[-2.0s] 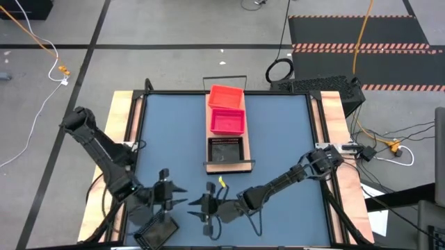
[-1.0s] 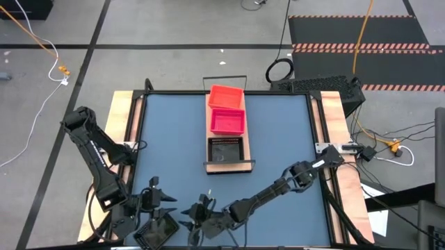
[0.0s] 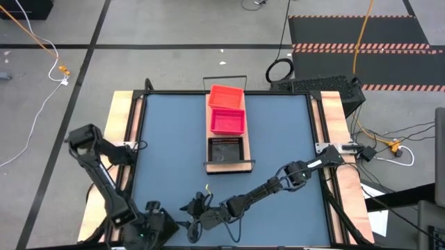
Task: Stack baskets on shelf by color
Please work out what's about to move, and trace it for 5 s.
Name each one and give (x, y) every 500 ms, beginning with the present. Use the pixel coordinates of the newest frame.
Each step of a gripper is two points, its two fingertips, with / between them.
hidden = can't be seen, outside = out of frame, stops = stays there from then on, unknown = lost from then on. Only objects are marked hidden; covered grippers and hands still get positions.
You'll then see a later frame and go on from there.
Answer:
black plastic basket: (156, 231) (156, 231) (159, 230) (163, 227) (171, 223) (180, 218) (209, 166) (226, 140) (228, 140) (227, 145) (226, 148)
robot's left gripper: (160, 230)/(158, 237) (174, 218)/(173, 225) (178, 220)/(177, 227) (174, 221)/(173, 228) (177, 220)/(176, 228) (177, 217)/(177, 225) (170, 200)/(171, 207) (171, 199)/(173, 206) stops
robot's right gripper: (177, 221)/(180, 208) (176, 223)/(178, 210) (178, 214)/(181, 203) (181, 214)/(183, 207) (185, 210)/(186, 206) (186, 205)/(186, 205) (229, 161)/(229, 160) (249, 132)/(249, 131) (246, 134)/(246, 134) (245, 138)/(245, 138) (242, 144)/(245, 142)

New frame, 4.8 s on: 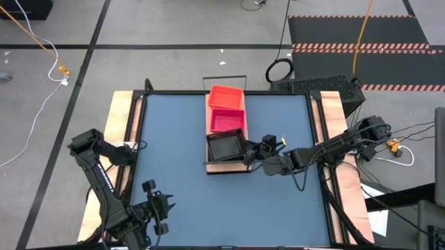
robot's left gripper: (172, 197)/(175, 204) (173, 196)/(175, 203) (178, 187)/(180, 194) (173, 148)/(176, 154) (171, 137)/(173, 143) (164, 123)/(167, 128) (164, 124)/(166, 130) (172, 135)/(173, 141) (175, 142)/(176, 148) stops
robot's right gripper: (243, 140)/(245, 140) (241, 144)/(246, 142) (243, 158)/(245, 151) (259, 160)/(258, 156) (272, 147)/(272, 145) (271, 140)/(271, 140) (282, 141)/(282, 141) (280, 138)/(280, 138) (281, 146)/(281, 146) (276, 146)/(276, 146) (276, 147)/(276, 147)

